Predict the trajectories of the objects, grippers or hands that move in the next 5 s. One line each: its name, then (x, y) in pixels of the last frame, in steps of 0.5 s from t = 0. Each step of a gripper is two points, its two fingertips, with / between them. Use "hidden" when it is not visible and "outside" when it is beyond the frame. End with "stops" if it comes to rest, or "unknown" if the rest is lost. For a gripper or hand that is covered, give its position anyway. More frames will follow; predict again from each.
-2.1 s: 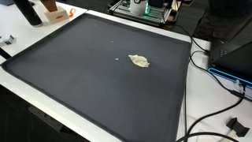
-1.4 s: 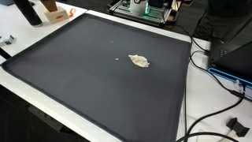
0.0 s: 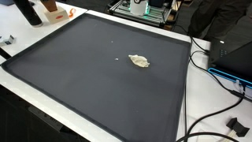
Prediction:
thin wooden stick: hidden hidden hidden hidden (130, 17) (134, 21) (138, 25) (140, 30) (140, 34) (140, 39) (137, 44)
gripper: outside outside outside outside (120, 9)/(122, 8) (130, 17)/(132, 16) (134, 23)/(135, 21) (135, 27)/(137, 26) (136, 32)/(137, 30) (136, 36)/(137, 35) (133, 41)/(134, 39)

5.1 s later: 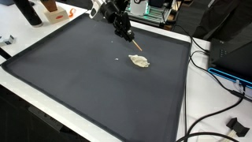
thin wooden stick: (136, 45) (133, 47) (132, 46) (132, 43) (131, 40) (129, 36) (127, 31) (125, 26) (126, 24) (127, 21) (126, 21)
gripper: (133, 41)/(134, 40) (130, 44)/(131, 43) (129, 42)/(130, 41) (129, 39)/(131, 38) (128, 35)/(130, 34) (126, 33)/(128, 33) (124, 28)/(126, 28) (124, 20)/(126, 20) (125, 15)/(128, 15) (125, 15)/(128, 15) (121, 14)/(124, 15)

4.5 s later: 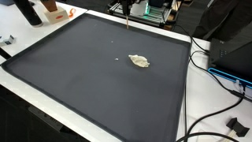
thin wooden stick: (127, 21) (126, 21) (125, 21) (123, 22) (118, 25) (115, 28) (114, 31) (116, 35) (119, 38) (122, 41) (124, 45)
gripper: (125, 15)/(128, 15) (121, 14)/(123, 15) (121, 11)/(122, 13) (124, 16)/(125, 18) (120, 20)/(121, 22) (117, 23)/(117, 26) (116, 28)/(117, 30) (119, 31)/(120, 33) (122, 34)/(123, 36) (125, 38)/(126, 40) (126, 42)/(128, 44)

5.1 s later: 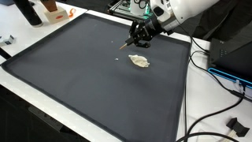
thin wooden stick: (124, 46) (125, 50) (127, 47) (135, 37) (145, 26) (149, 21) (148, 25) (147, 33) (145, 42) (143, 46) (141, 49)
gripper: (127, 43)/(128, 45) (128, 48)/(130, 50) (127, 44)/(129, 46) (135, 31)/(137, 33) (146, 18)/(149, 19) (147, 12)/(151, 13) (146, 15)/(149, 16) (144, 30)/(147, 31) (143, 38)/(146, 38) (141, 42)/(143, 43) (138, 46)/(141, 46)

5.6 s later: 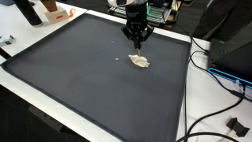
thin wooden stick: (139, 52) (139, 53) (139, 55) (139, 56) (139, 56) (139, 56) (140, 55) (141, 51) (142, 46) (143, 39) (143, 36)
gripper: (137, 48)/(139, 48) (137, 50)/(139, 50) (137, 51)/(140, 52) (138, 53)/(140, 54) (137, 54)/(140, 54) (138, 54)/(140, 54) (138, 52)/(140, 53) (138, 47)/(141, 47) (140, 39)/(143, 40) (141, 32)/(144, 33) (142, 29)/(145, 30)

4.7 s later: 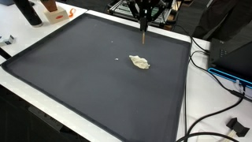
thin wooden stick: (143, 37) (143, 35) (136, 36) (127, 37) (125, 39) (122, 42) (120, 44) (119, 47) (119, 48) (120, 49) (120, 50)
gripper: (142, 30)/(145, 31) (142, 29)/(145, 29) (133, 28)/(136, 30) (127, 30)/(129, 32) (126, 33)/(127, 35) (124, 37)/(125, 39) (122, 40)/(123, 42) (121, 43)/(122, 45) (121, 45)/(122, 48) (122, 46)/(124, 48) (123, 47)/(125, 49)

